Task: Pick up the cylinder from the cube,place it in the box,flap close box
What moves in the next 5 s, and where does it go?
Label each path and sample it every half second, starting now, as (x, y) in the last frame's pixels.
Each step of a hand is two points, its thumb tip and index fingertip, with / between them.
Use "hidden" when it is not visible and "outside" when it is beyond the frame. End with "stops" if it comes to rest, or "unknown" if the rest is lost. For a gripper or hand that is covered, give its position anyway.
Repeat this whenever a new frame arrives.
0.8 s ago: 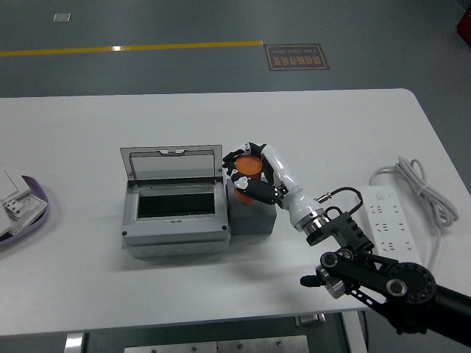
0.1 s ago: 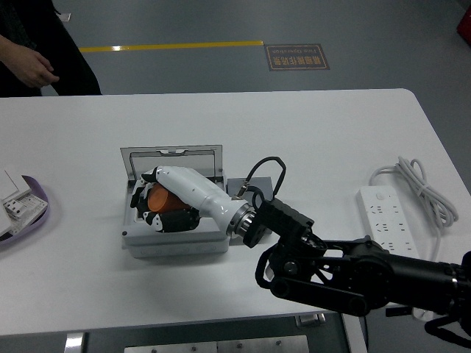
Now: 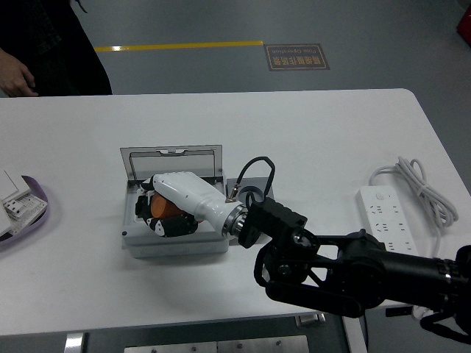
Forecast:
orange cylinder: (169, 205) (188, 198) (178, 202) (175, 208) (173, 211) stops
transparent box lid: (173, 164) (173, 164) (173, 163) (172, 164) (172, 164) (174, 183) (175, 204) stops
white and black robot hand: (147, 221) (174, 206) (166, 214) (159, 192) (165, 176) (171, 188) (175, 194) (223, 150) (288, 120) (317, 120) (329, 120)
human hand on the left: (34, 85)/(37, 95) (68, 90)/(64, 96) (103, 88)/(106, 99) (132, 124)/(117, 152) (150, 146)/(124, 184) (149, 151)/(118, 186) (115, 121)/(85, 150) (64, 68)/(45, 93) outside outside outside
human hand on the right: outside (214, 15)/(222, 24) (210, 88)/(216, 99) (204, 123)/(224, 143) (201, 143)/(230, 169) (203, 148)/(232, 172) (188, 132)/(208, 147) (163, 100)/(169, 106) outside outside outside

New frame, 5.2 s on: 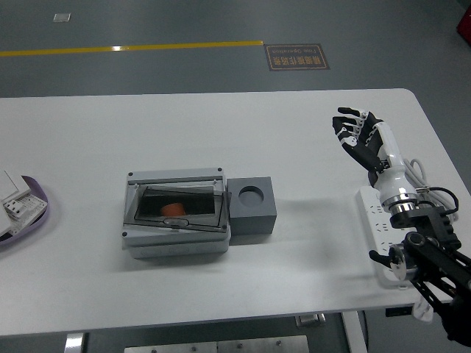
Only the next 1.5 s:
white and black robot hand: (334, 120) (339, 117) stops

